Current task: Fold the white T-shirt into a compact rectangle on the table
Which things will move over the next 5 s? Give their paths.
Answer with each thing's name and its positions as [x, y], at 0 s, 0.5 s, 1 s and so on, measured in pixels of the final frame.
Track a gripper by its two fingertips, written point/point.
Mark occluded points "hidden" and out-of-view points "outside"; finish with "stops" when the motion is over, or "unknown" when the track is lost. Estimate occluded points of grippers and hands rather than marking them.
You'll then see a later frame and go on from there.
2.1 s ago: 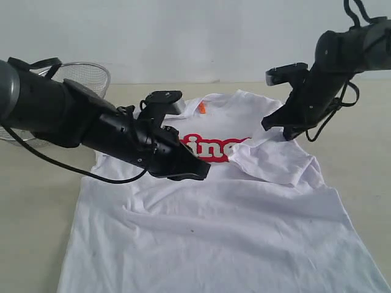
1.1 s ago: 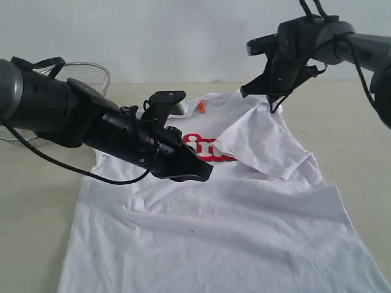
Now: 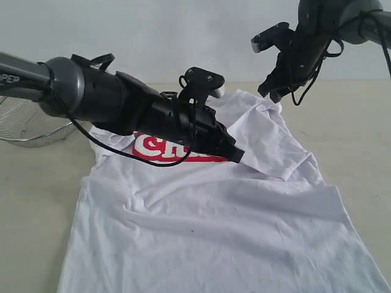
robot's left gripper: [234, 143]/[236, 144] [238, 162]/[239, 163] [243, 179]/[245, 180] [243, 187]/[245, 188] [243, 191]/[245, 191] [244, 193]/[246, 194] [237, 181]/[238, 182] [175, 135]/[176, 136] [157, 156]/[158, 157] [164, 133]/[165, 133] [160, 90]/[161, 90]
robot's right gripper: [273, 99]/[290, 89] [268, 105]/[283, 96] [269, 109]/[278, 103] [276, 93]/[276, 93] [283, 77]/[283, 77] [289, 86]/[309, 68] [350, 74]/[350, 74] [302, 130]/[302, 130] [313, 244]/[313, 244] [335, 274]/[335, 274] [330, 198]/[330, 198]

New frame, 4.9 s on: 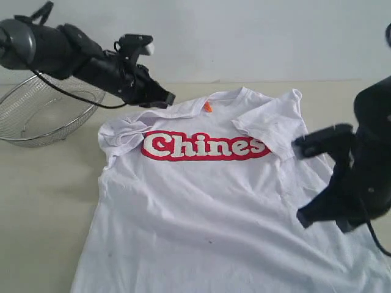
robot's left gripper: [166, 105]/[168, 106] [110, 102]/[111, 102] [113, 129]/[119, 130] [122, 128]/[138, 134] [118, 133]/[134, 141] [116, 125]/[132, 133] [115, 131]/[131, 138] [132, 117]/[134, 117] [165, 105]/[167, 106] [155, 134]/[157, 134] [165, 169]/[168, 171]
robot's right gripper: [344, 234]/[344, 234] [297, 138]/[297, 138] [272, 150]/[272, 150] [269, 145]/[269, 145] [270, 147]/[270, 147] [271, 149]/[271, 149] [271, 150]/[271, 150] [270, 148]/[270, 148] [270, 147]/[270, 147] [269, 145]/[269, 145] [267, 142]/[267, 142]

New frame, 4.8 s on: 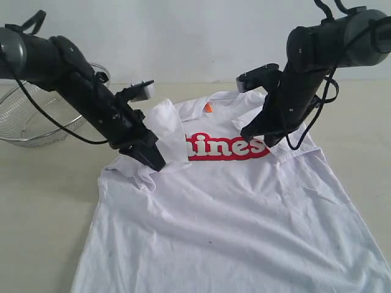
wire mesh basket: [51, 105] [51, 105] [51, 105] [51, 105] [51, 105] [51, 105] [48, 105] [42, 104] stops
robot's left gripper: [160, 167]/[161, 168] [162, 157]/[180, 162] [125, 135]/[141, 141] [134, 137]/[135, 138] [162, 134]/[163, 134] [163, 129]/[165, 130] [146, 120]/[148, 121] [141, 112]/[142, 112] [162, 86]/[163, 87] [178, 121]/[180, 122] [173, 106]/[174, 107]
robot's right gripper: [268, 143]/[268, 143] [257, 139]/[257, 139] [226, 103]/[226, 103] [216, 142]/[216, 142] [213, 144]/[213, 144] [212, 196]/[212, 196] [217, 205]/[217, 205] [217, 203]/[217, 203] [218, 204]/[218, 204] [220, 207]/[220, 207] [221, 215]/[221, 215]

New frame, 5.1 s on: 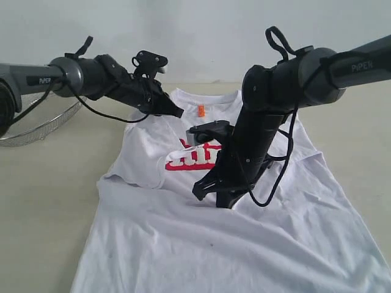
robot's left gripper: [172, 107]/[174, 107] [145, 96]/[146, 96] [146, 69]/[147, 69] [131, 98]/[133, 98] [150, 140]/[152, 141] [142, 133]/[143, 134] [136, 114]/[138, 114] [127, 70]/[128, 70] [104, 125]/[106, 124] [122, 203]/[124, 203] [125, 213]/[126, 213]
robot's right gripper: [221, 216]/[221, 216] [222, 221]/[222, 221] [223, 221]/[223, 221] [239, 149]/[239, 149] [289, 152]/[289, 152] [280, 142]/[280, 142] [275, 126]/[275, 126] [328, 125]/[328, 125] [386, 238]/[386, 238] outside outside

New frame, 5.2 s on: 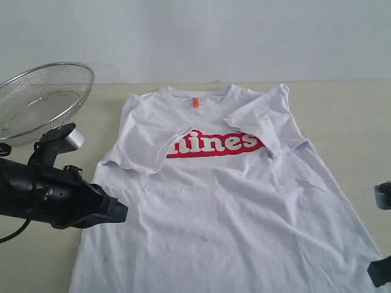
white T-shirt: [217, 201] [217, 201] [217, 201] [217, 201] [216, 201] [215, 201] [213, 200] [212, 199] stops
robot's right gripper: outside outside outside outside outside outside outside [316, 200]/[316, 201] [355, 237]/[377, 247] [321, 280]/[350, 282] outside

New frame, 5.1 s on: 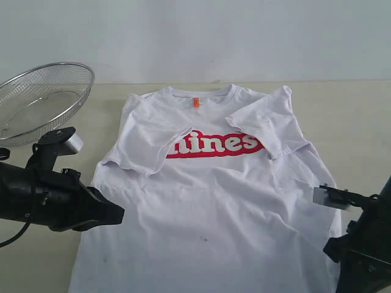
white T-shirt: [209, 198] [206, 186] [203, 175] [205, 171] [208, 169] [211, 167] stops
robot's left gripper: [121, 214]/[123, 214] [122, 214]/[123, 214] [121, 213]/[122, 213] [112, 209]/[114, 209] [112, 209]/[113, 209] [112, 209]/[113, 209] [112, 209]/[113, 209] [113, 210]/[115, 210] [132, 229]/[134, 229] [141, 252]/[161, 246] [137, 231]/[154, 228]
robot's right gripper: outside [312, 244]/[312, 244] [299, 149]/[300, 150] [271, 102]/[271, 102] [270, 101]/[270, 101] [257, 85]/[282, 96] [280, 101]/[298, 104] [290, 127]/[290, 127] [293, 128]/[293, 128] [292, 124]/[292, 124] [290, 122]/[290, 122]

